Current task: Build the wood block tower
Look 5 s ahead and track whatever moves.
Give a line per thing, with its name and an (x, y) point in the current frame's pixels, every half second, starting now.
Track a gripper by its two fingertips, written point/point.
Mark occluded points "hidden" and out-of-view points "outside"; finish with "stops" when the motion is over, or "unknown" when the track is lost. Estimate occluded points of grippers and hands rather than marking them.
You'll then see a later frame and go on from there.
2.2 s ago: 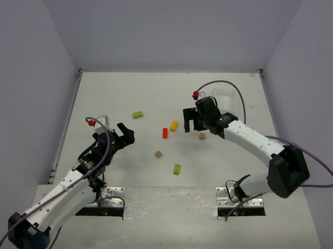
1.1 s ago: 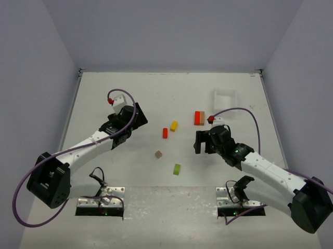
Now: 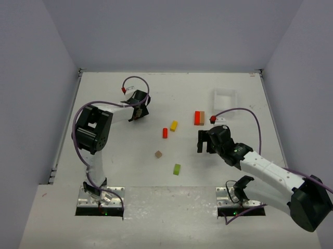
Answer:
green rectangular block: (138, 114) hidden hidden (169, 146) (171, 143) (173, 141) stops
robot's left gripper: (134, 116)/(142, 113) (138, 116)/(145, 114) (164, 130)/(167, 136) (172, 142)/(170, 150) (174, 141)/(172, 149) (176, 138)/(174, 146) stops
robot's right gripper: (198, 144)/(215, 144) (196, 144)/(213, 144) (185, 151)/(197, 141) (180, 162)/(182, 144) (173, 151)/(177, 136) (171, 150)/(174, 134) (174, 151)/(177, 136) (174, 152)/(175, 139) stops

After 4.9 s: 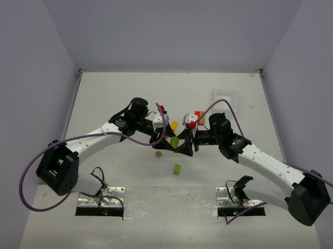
green rectangular block: (174, 143) (174, 143) (175, 143) (177, 143) (181, 144) (188, 145) hidden hidden hidden hidden hidden
robot's left gripper: (177, 140)/(174, 148) (177, 140)/(174, 149) (178, 138)/(172, 155) (171, 117)/(171, 133) (155, 113)/(165, 124) (141, 116)/(154, 122) (139, 119)/(152, 124) (137, 119)/(151, 124) (134, 118)/(148, 123) stops
robot's right gripper: (173, 150)/(175, 141) (173, 151)/(175, 141) (174, 150)/(177, 141) (175, 152)/(177, 144) (180, 147)/(184, 141) (189, 151)/(195, 148) (192, 158)/(199, 155) (193, 156)/(200, 154) (191, 155)/(200, 152) (189, 154)/(199, 150) (191, 151)/(198, 148)

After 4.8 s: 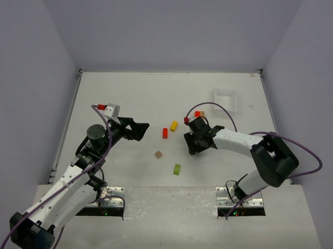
robot's right gripper: (190, 152)/(198, 150) (189, 127)/(197, 127) (194, 113)/(202, 114) (197, 112)/(204, 113) (196, 112)/(204, 114) (196, 113)/(204, 115) (196, 114)/(203, 116) (196, 115)/(204, 116) (196, 115)/(204, 116) (195, 114)/(206, 117) (193, 114)/(204, 117)

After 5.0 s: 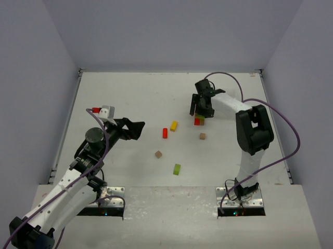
yellow rectangular block: (174, 126) (174, 126) (174, 126) (174, 126) (174, 126) (174, 126) (174, 126) (173, 127) (173, 128) (177, 128) (187, 127)
robot's left gripper: (128, 119)/(143, 122) (128, 119)/(143, 122) (129, 121)/(144, 123) (126, 134)/(141, 132) (128, 141)/(142, 137) (138, 142)/(154, 139) (168, 120)/(183, 123) (173, 123)/(181, 125) (175, 124)/(178, 124) (177, 126)/(180, 126) (187, 126)/(190, 126)
robot's right gripper: (193, 114)/(204, 117) (192, 113)/(205, 115) (192, 108)/(209, 111) (204, 148)/(221, 150) (201, 143)/(217, 146) (201, 144)/(216, 146) (204, 143)/(220, 146) (206, 143)/(222, 147) (206, 144)/(222, 147) (194, 148)/(208, 144) (202, 142)/(219, 141)

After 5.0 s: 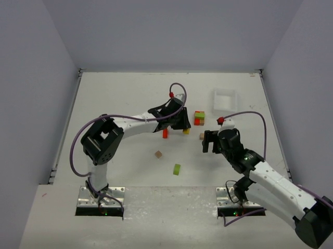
yellow rectangular block: (186, 129) (204, 110) (197, 111) (198, 112) stops
robot's left gripper: (187, 126)/(190, 126) (205, 108)/(208, 110) (198, 110)/(201, 111) (200, 111)/(203, 111) (201, 109)/(204, 109) (201, 109)/(204, 110) (200, 109)/(203, 109) (200, 110)/(203, 111) (200, 110)/(203, 110) (199, 111)/(205, 111) (197, 104)/(214, 106)
robot's right gripper: (202, 142)/(219, 141) (210, 139)/(227, 142) (212, 142)/(229, 146) (214, 143)/(231, 148) stops

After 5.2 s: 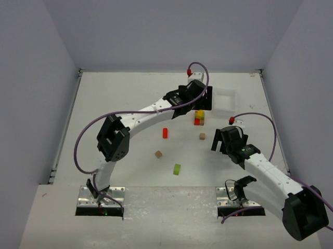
robot's left gripper: (191, 101)/(209, 103) (133, 129)/(151, 127) (122, 135)/(140, 131) (122, 136)/(140, 131) (121, 136)/(139, 131) (121, 136)/(139, 131) (121, 136)/(139, 131) (121, 136)/(139, 131) (120, 136)/(138, 131) (119, 140)/(136, 134) (120, 143)/(137, 138)
robot's right gripper: (215, 144)/(232, 149) (202, 124)/(219, 126) (191, 108)/(208, 108) (195, 113)/(206, 113) (195, 114)/(206, 115) (197, 115)/(207, 115) (197, 115)/(208, 115) (197, 115)/(208, 115) (194, 110)/(210, 111) (206, 139)/(223, 141) (206, 146)/(222, 148)

